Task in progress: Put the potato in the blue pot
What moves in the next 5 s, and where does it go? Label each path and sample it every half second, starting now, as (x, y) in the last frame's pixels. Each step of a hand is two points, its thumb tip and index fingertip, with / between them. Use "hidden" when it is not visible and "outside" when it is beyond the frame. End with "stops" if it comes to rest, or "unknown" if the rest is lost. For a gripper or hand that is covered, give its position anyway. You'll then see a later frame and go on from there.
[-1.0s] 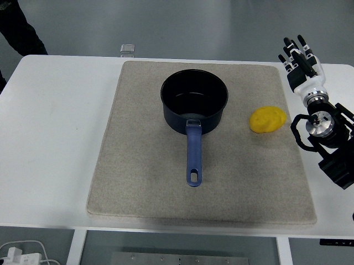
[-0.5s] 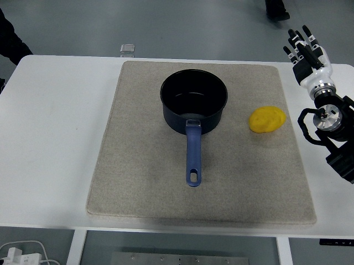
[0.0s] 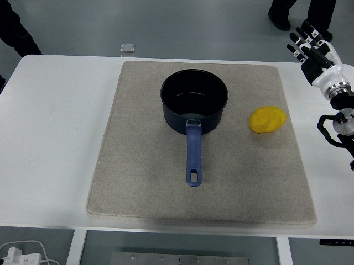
yellow potato: (267, 119) (267, 119) (267, 119) (267, 119) (267, 119) (267, 121) (267, 120) (267, 96) (247, 74) (210, 71) (188, 82)
five-fingered robot hand: (303, 48)/(306, 22) (286, 76)/(292, 44) (274, 112)/(276, 77) (271, 124)/(272, 88) (267, 130)/(268, 94) (263, 129)/(262, 104) (263, 127)/(262, 105) (262, 103)/(262, 81) (243, 83)/(241, 59) (207, 81)/(202, 57) (185, 91)/(179, 68)

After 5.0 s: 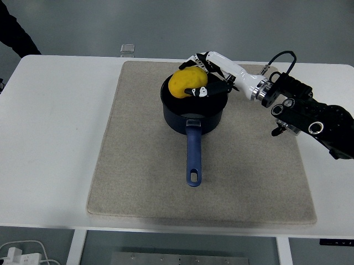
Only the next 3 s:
yellow potato: (188, 82) (182, 89) (186, 84) (194, 102) stops
five-fingered robot hand: (185, 91)/(179, 68) (178, 98)/(174, 76) (182, 93)/(178, 70) (194, 84)/(196, 44) (238, 46)/(252, 16) (274, 37)/(281, 16) (281, 35)/(288, 20)

